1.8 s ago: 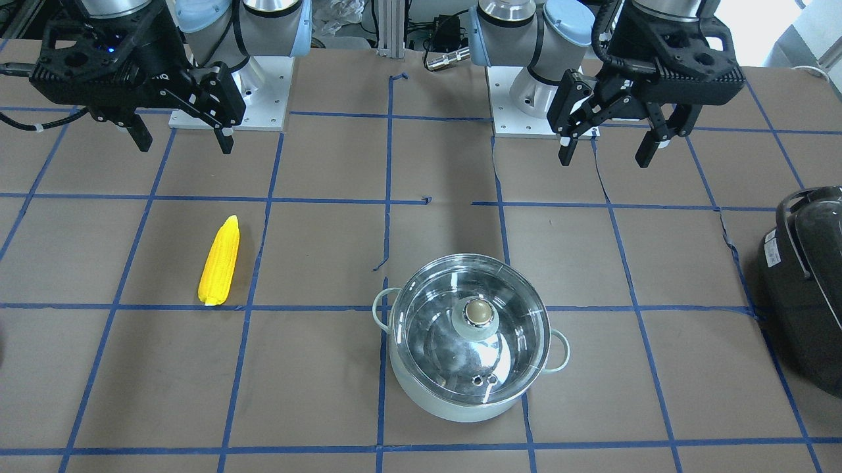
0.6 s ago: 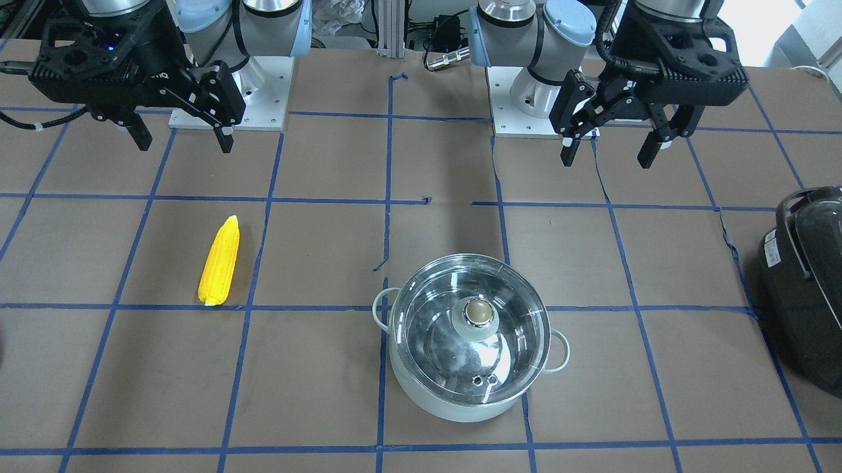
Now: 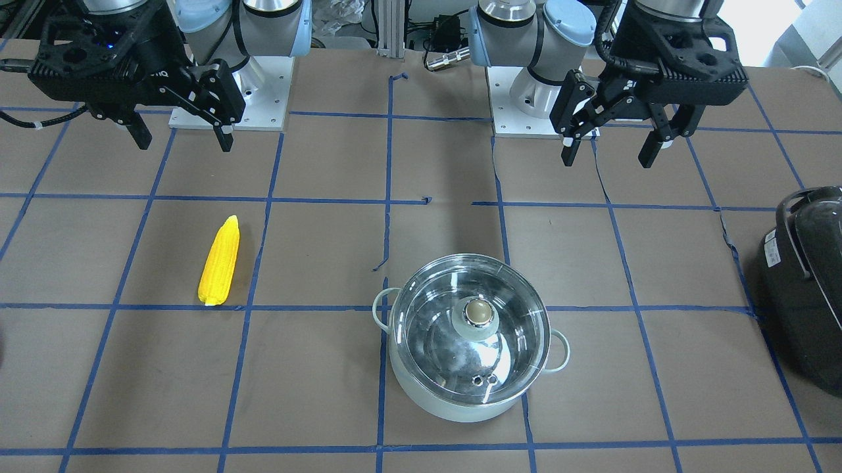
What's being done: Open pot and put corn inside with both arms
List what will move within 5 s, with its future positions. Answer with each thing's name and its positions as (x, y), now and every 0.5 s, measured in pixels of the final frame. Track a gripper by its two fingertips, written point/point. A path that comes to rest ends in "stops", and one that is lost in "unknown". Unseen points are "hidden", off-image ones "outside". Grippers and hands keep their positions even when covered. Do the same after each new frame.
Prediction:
glass pot lid with knob: (472, 327) (472, 327) (472, 327) (472, 327) (472, 327) (473, 327) (473, 327) (473, 327) (496, 325) (528, 323) (588, 320)
robot's left gripper: (640, 165)/(569, 164) (630, 178)/(559, 179) (549, 230)/(484, 233) (516, 281)/(457, 285) (507, 309)/(452, 315) (503, 318)/(452, 324) (497, 319)/(457, 323) (495, 317)/(459, 321) (494, 315)/(464, 318) (527, 307)/(495, 310) (634, 312)/(603, 314)
robot's right gripper: (227, 146)/(151, 143) (226, 146)/(151, 143) (227, 146)/(151, 143) (227, 146)/(152, 143) (227, 146)/(152, 143) (227, 146)/(152, 143) (228, 146)/(152, 143) (228, 145)/(153, 142) (228, 145)/(153, 142) (226, 146)/(151, 142) (218, 170)/(147, 165)

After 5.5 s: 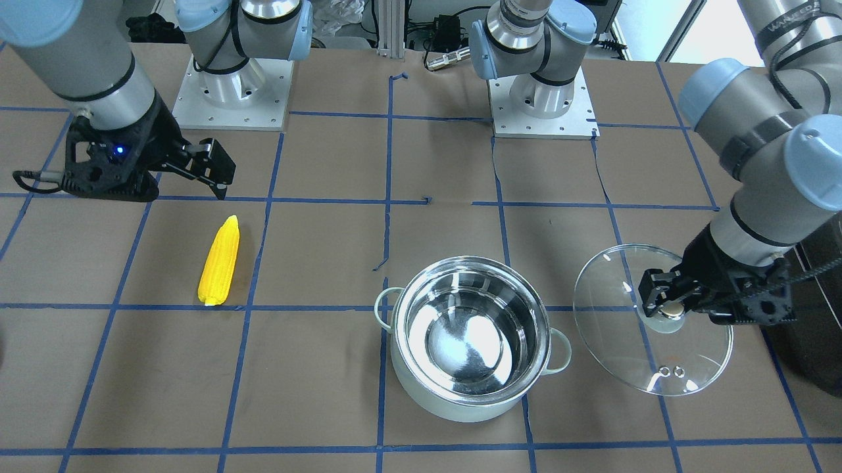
yellow corn cob: (220, 261) (220, 261) (220, 261) (222, 261) (223, 265) (221, 275) (288, 292) (358, 309) (428, 326) (460, 335) (479, 342)
glass pot lid with knob: (654, 318) (661, 330) (664, 338) (660, 340) (656, 342) (654, 344) (650, 339) (646, 333) (643, 328) stops
robot's left gripper: (689, 314)/(660, 314) (691, 328)/(663, 326) (684, 333)/(657, 331) (676, 337)/(649, 335) (672, 339)/(646, 336) (671, 341)/(645, 338) (675, 336)/(649, 334) (664, 322)/(639, 320) (677, 319)/(635, 316) (693, 302)/(643, 299) (692, 272)/(638, 270)
robot's right gripper: (223, 218)/(164, 214) (222, 260)/(172, 259) (238, 273)/(192, 269) (239, 274)/(208, 272) (231, 278)/(210, 276) (236, 292)/(212, 291) (287, 310)/(263, 308) (384, 332)/(361, 328) (475, 339)/(453, 335) (499, 347)/(476, 344) (510, 343)/(459, 335)

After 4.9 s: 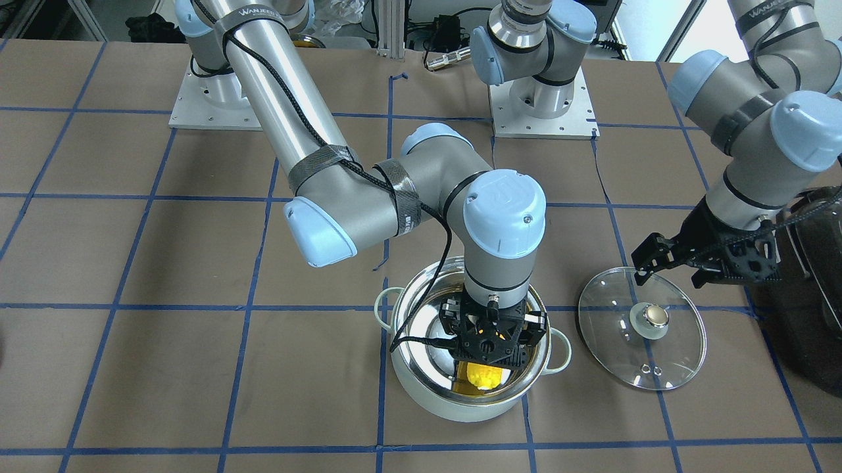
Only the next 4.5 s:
robot's left gripper: (690, 276)/(637, 274) (698, 256)/(641, 255) (700, 250)/(643, 249) (677, 233)/(616, 233) (602, 190)/(538, 191) (593, 160)/(525, 161) (591, 153)/(520, 155) (588, 148)/(518, 149) (618, 149)/(549, 153) (634, 153)/(566, 157)
robot's right gripper: (509, 345)/(461, 337) (503, 317)/(441, 312) (381, 251)/(310, 244) (279, 171)/(202, 168) (267, 141)/(194, 141) (264, 135)/(190, 139) (246, 141)/(171, 143) stops

